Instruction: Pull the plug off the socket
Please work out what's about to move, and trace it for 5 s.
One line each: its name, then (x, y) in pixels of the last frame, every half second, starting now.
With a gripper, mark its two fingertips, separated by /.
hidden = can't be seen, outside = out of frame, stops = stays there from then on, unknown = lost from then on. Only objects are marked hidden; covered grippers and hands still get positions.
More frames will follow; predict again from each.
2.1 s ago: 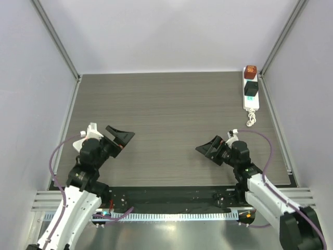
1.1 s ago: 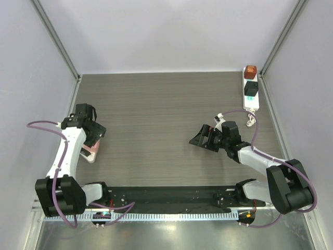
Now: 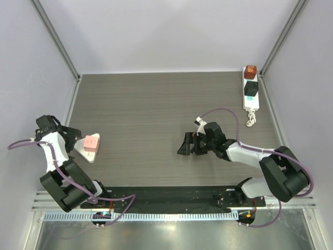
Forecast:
white triangular socket: (88, 147) (88, 147) (88, 147) (100, 147) (116, 154) (119, 156) (119, 156) (137, 152) (144, 151) stops
pink cube plug: (91, 143) (91, 143) (91, 143) (103, 144) (119, 152) (123, 154) (123, 154) (139, 152) (146, 152) stops
robot's left gripper: (74, 156)/(80, 139) (75, 160)/(79, 143) (78, 155)/(83, 140) (92, 153)/(101, 138) (109, 160)/(120, 145) (101, 149)/(110, 133) (108, 160)/(114, 144) (125, 152)/(133, 138) (127, 148)/(135, 134) (129, 146)/(135, 135) (134, 148)/(138, 140)
robot's right gripper: (178, 152)/(190, 151) (181, 148)/(195, 147) (182, 144)/(196, 143) (183, 144)/(197, 143) (183, 147)/(197, 146) (172, 154)/(187, 149) (165, 156)/(179, 149) (166, 154)/(181, 148) (170, 155)/(185, 148) (170, 156)/(185, 149) (169, 157)/(184, 151)

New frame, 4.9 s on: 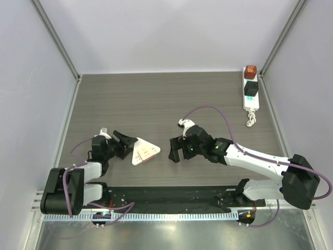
white triangular socket: (144, 151) (150, 152) (156, 152) (161, 151) (162, 151) (163, 150) (165, 150) (168, 151) stops
pink cube plug: (146, 152) (152, 152) (159, 152) (164, 152) (165, 151) (166, 150) (168, 149) stops
robot's left gripper: (133, 148)/(137, 139) (139, 149)/(142, 143) (148, 149)/(149, 146) (153, 149)/(154, 146) (154, 149)/(155, 146) (154, 149)/(155, 146) (155, 148)/(157, 145) stops
robot's right gripper: (169, 157)/(184, 151) (168, 158)/(183, 152) (155, 160)/(170, 151) (161, 156)/(175, 144) (164, 156)/(173, 148) (164, 156)/(173, 147) (165, 151)/(175, 144) (167, 150)/(177, 144) (168, 150)/(178, 145) (169, 149)/(179, 146) (168, 152)/(179, 146)

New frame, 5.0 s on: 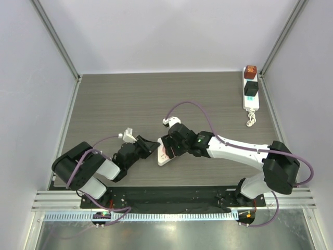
white triangular socket: (169, 151) (175, 147) (177, 150) (176, 150) (174, 149) (173, 149) (174, 149) (169, 149) (167, 152) (169, 154) (170, 155)
pink cube plug: (170, 149) (178, 145) (181, 149) (179, 150) (177, 151) (178, 152) (180, 152) (175, 151) (173, 155) (175, 157) (176, 158)
robot's left gripper: (156, 146)/(158, 143) (155, 151)/(156, 150) (160, 150)/(167, 147) (170, 150)/(174, 147) (168, 148)/(171, 146) (166, 146)/(171, 145) (168, 146)/(172, 145) (165, 144)/(169, 143) (162, 149)/(166, 148) (163, 149)/(167, 149) (164, 152)/(168, 151)
robot's right gripper: (168, 152)/(179, 146) (175, 148)/(186, 143) (178, 153)/(188, 146) (178, 155)/(186, 148) (175, 154)/(184, 148) (176, 156)/(185, 150) (179, 156)/(187, 150) (175, 153)/(184, 150) (171, 159)/(181, 153) (173, 160)/(182, 155) (175, 164)/(184, 157)

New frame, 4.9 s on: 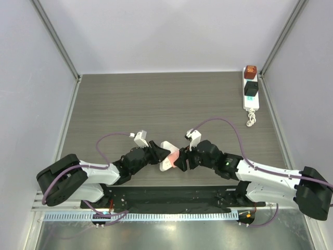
white triangular socket: (170, 155) (173, 155) (174, 157) (164, 152) (149, 141) stops
pink cube plug: (176, 158) (179, 157) (182, 159) (179, 155) (183, 155) (168, 122) (160, 112) (160, 109) (162, 108) stops
robot's left gripper: (164, 151)/(168, 150) (165, 151)/(169, 150) (168, 153)/(171, 152) (158, 149)/(162, 147) (145, 140)/(149, 138) (145, 141)/(149, 139) (144, 144)/(149, 142) (133, 153)/(145, 146) (130, 158)/(143, 151) (154, 169)/(168, 169) (157, 169)/(171, 172)
robot's right gripper: (175, 162)/(184, 156) (177, 164)/(186, 155) (180, 164)/(189, 156) (176, 157)/(187, 151) (182, 157)/(192, 154) (167, 124)/(175, 125) (157, 113)/(164, 115) (157, 109)/(167, 111) (167, 109)/(182, 109) (214, 100)/(231, 105) (237, 102)/(253, 107)

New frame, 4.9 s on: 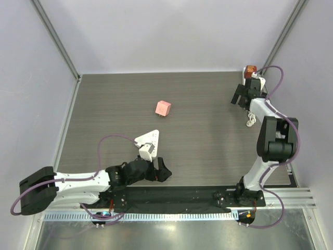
long white power strip: (251, 89) (251, 89) (252, 89) (215, 107) (208, 131) (189, 140) (189, 142) (189, 142) (189, 142) (192, 140) (193, 140)
black cube plug: (251, 89) (251, 89) (253, 88) (215, 107) (208, 133) (191, 142) (189, 145) hidden hidden (194, 143) (194, 143)
red-brown cube plug: (250, 72) (250, 72) (252, 71) (215, 89) (207, 112) (186, 120) (183, 123) (183, 123) (183, 123) (190, 121) hidden
robot's left gripper: (157, 170)/(171, 172) (153, 169)/(165, 173) (152, 171)/(165, 174) (153, 174)/(165, 178) (158, 172)/(172, 175) (157, 158)/(175, 160) (164, 148)/(183, 149) (180, 145)/(200, 149) (181, 143)/(200, 147) (186, 142)/(198, 144) (187, 142)/(199, 144)
robot's right gripper: (237, 102)/(253, 108) (245, 98)/(262, 101) (245, 100)/(261, 103) (212, 119)/(227, 122) (201, 148)/(217, 151) (186, 158)/(203, 159) (193, 145)/(211, 147) (221, 130)/(235, 139) (214, 138)/(226, 145) (210, 138)/(221, 144) (206, 140)/(217, 145)

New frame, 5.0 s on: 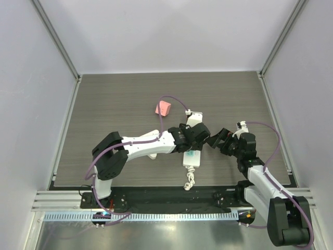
long white power strip: (193, 140) (193, 140) (194, 140) (194, 141) (196, 141) (196, 145) (201, 147) (205, 147) (206, 146) (209, 147) (210, 148)
black cube plug: (194, 143) (195, 144) (196, 145) (194, 143) (194, 143) (192, 146) (196, 148) (200, 148) (200, 148) (194, 135) (183, 119)
red-brown cube plug: hidden (195, 120) (195, 121) (196, 121) hidden (197, 126) (202, 127) (204, 127) (204, 126) (205, 127) (206, 128)
robot's left gripper: (186, 141)/(199, 144) (185, 145)/(197, 148) (185, 145)/(196, 149) (187, 137)/(201, 141) (188, 139)/(199, 143) (186, 144)/(198, 147) (191, 146)/(202, 148) (195, 147)/(205, 148) (195, 147)/(206, 148) (188, 133)/(199, 133) (180, 122)/(191, 123)
robot's right gripper: (206, 139)/(217, 145) (205, 142)/(216, 147) (204, 141)/(215, 147) (205, 139)/(216, 144) (204, 141)/(215, 147) (203, 138)/(212, 145) (202, 138)/(211, 144) (205, 142)/(208, 144) (207, 140)/(210, 143) (208, 141)/(212, 144) (210, 142)/(214, 144)

